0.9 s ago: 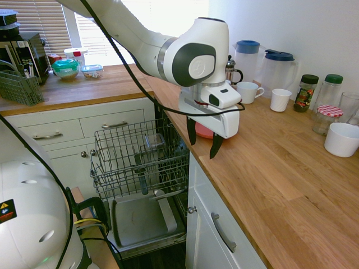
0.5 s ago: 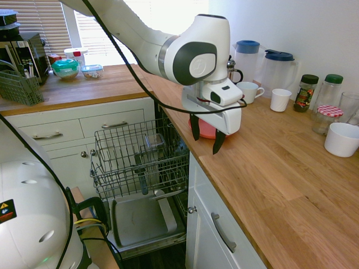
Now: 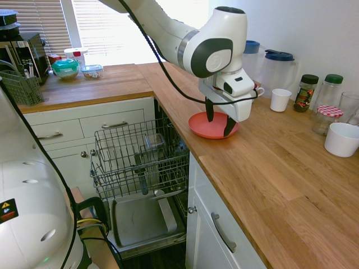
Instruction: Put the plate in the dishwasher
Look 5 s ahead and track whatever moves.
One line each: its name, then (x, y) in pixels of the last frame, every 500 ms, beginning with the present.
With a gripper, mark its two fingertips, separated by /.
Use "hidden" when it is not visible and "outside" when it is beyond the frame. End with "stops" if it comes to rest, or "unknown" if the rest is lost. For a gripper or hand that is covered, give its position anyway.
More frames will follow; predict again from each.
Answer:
red plate: (213, 125) (213, 125) (213, 125) (213, 125) (213, 125) (213, 120) (207, 105) (177, 87) (147, 89) (133, 96) (128, 110)
gripper: (227, 135)/(212, 121) (231, 140)/(220, 124) (230, 142)/(221, 126) (228, 142)/(220, 127) (229, 140)/(223, 131) (228, 136)/(226, 134) (228, 105)/(228, 105) (194, 76)/(194, 76) (169, 69)/(169, 69) (142, 70)/(142, 70) (129, 90)/(129, 90)

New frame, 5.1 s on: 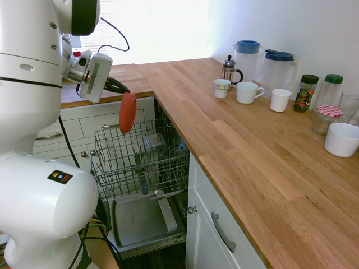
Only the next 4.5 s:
red plate: (128, 112) (122, 118) (121, 123) (121, 129) (120, 136) (119, 140) (120, 145) (119, 146) (118, 148) (116, 150)
gripper: (127, 92)/(127, 92) (121, 96)/(121, 96) (114, 102)/(114, 102) (116, 111)/(116, 111) (117, 118)/(117, 118) (116, 125)/(116, 125) (118, 128)/(118, 128) (117, 129)/(116, 129) (113, 121)/(111, 127) (105, 107)/(102, 118)

